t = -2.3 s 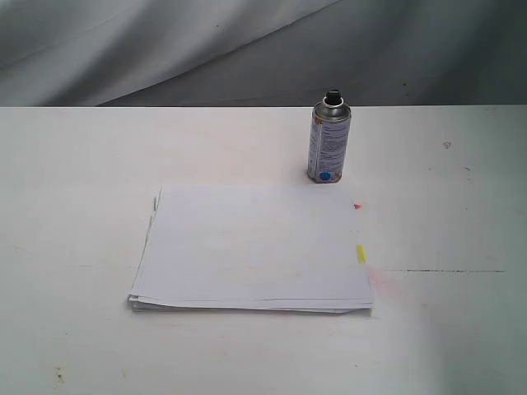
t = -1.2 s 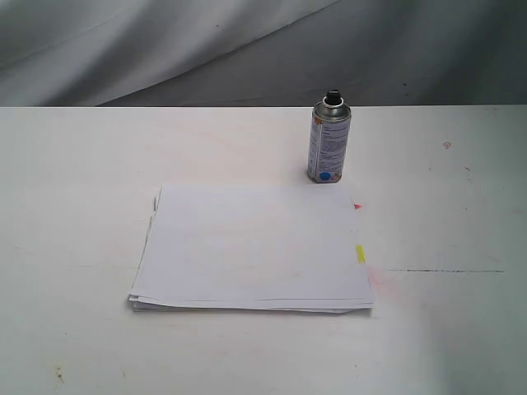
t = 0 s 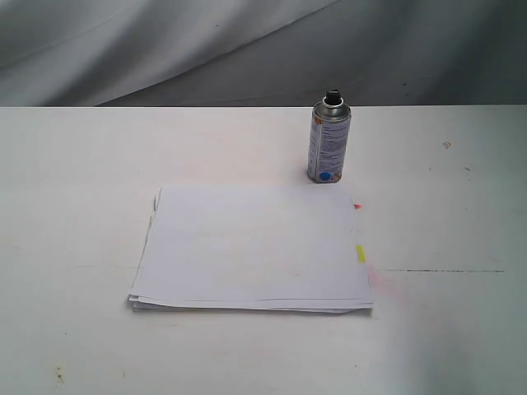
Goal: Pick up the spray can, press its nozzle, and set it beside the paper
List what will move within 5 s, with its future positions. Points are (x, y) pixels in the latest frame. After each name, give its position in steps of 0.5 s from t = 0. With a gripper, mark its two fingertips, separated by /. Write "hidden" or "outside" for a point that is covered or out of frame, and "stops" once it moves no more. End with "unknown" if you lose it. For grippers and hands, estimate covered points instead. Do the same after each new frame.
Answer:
spray can with black nozzle: (329, 139) (329, 139) (329, 139) (329, 139) (329, 139) (329, 139) (329, 139) (329, 139) (330, 139) (344, 110) (361, 80)
robot's right gripper: outside (364, 124)/(364, 124) (347, 153)/(347, 153) (348, 158)/(357, 155) (325, 163)/(382, 148) (324, 159)/(381, 145) (313, 155)/(366, 141) (307, 154)/(359, 141) (316, 152)/(349, 143) (319, 148)/(353, 138) (346, 85)/(390, 62)

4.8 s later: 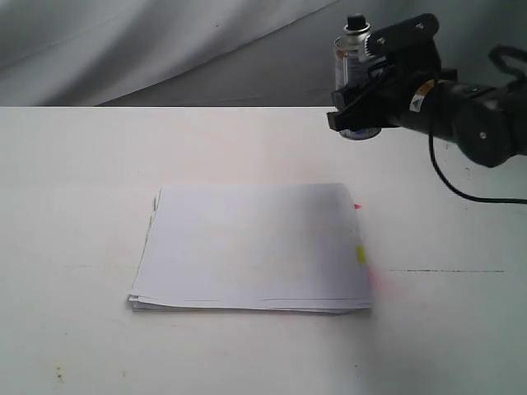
spray can with black nozzle: (357, 81) (367, 80) (397, 67) (365, 124) (351, 172) (334, 179) (333, 177) (335, 174) (336, 172) stops
robot's left gripper: outside outside outside outside outside outside outside outside outside outside (37, 41)/(37, 41)
robot's right gripper: (339, 101)/(379, 86) (348, 107)/(390, 71) (387, 87)/(433, 47) (358, 151)/(390, 108) (347, 205)/(366, 163) (324, 210)/(343, 167) (329, 207)/(348, 164) (329, 206)/(348, 164) (332, 204)/(351, 162) (336, 202)/(354, 159) (336, 201)/(354, 159)

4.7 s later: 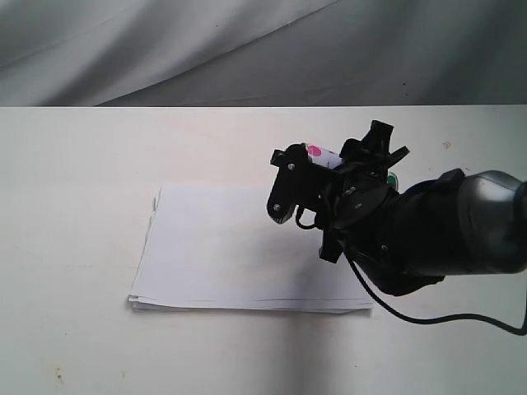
robot's left gripper: outside (104, 57)/(104, 57) (211, 122)/(211, 122) (225, 145)/(225, 145) (248, 157)/(248, 157) (266, 153)/(266, 153) (265, 148)/(265, 148) (271, 152)/(271, 152) (277, 155)/(277, 155) stops

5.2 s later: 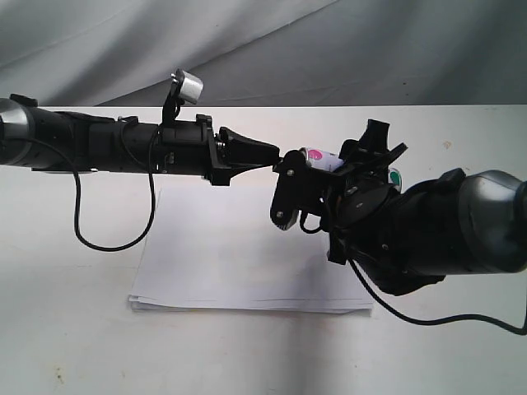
spray can with black nozzle: (342, 170) (347, 170) (341, 170) (344, 164) (389, 115) (464, 66) (466, 102) (423, 55) (422, 59) (432, 71) (400, 125)
robot's left gripper: (277, 156)/(277, 156) (278, 171)/(278, 171) (264, 149)/(264, 149) (212, 155)/(212, 155) (212, 164)/(212, 164) (209, 164)/(209, 164) (209, 162)/(209, 162) (210, 178)/(210, 178) stops
robot's right gripper: (340, 202)/(354, 158) (345, 201)/(359, 157) (341, 202)/(355, 157) (341, 202)/(355, 157) (338, 121)/(383, 79) (446, 92)/(521, 69) (427, 124)/(496, 108) (389, 82)/(458, 58) (388, 84)/(456, 57) (430, 88)/(490, 62) (355, 168)/(395, 144)

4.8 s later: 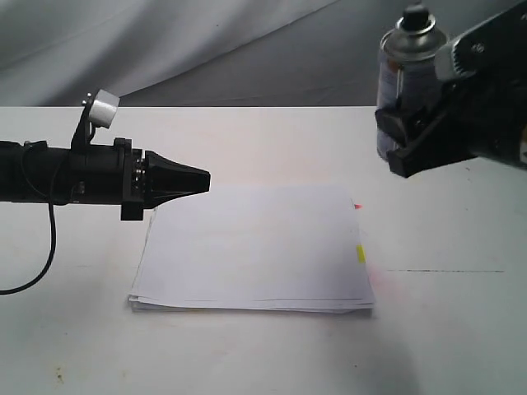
spray can with black nozzle: (409, 89) (385, 179) (391, 197) (397, 197) (402, 196) stops
robot's left gripper: (209, 181)/(209, 181) (209, 181)/(209, 181) (209, 181)/(209, 181) (209, 181)/(209, 181) (209, 181)/(209, 181) (209, 174)/(209, 174) (170, 27)/(170, 27) outside stops
robot's right gripper: (381, 118)/(429, 92) (367, 194)/(406, 176) (373, 210)/(411, 195) (375, 210)/(413, 195) (381, 202)/(427, 189) (382, 192)/(430, 179) (420, 92)/(486, 70) outside stops

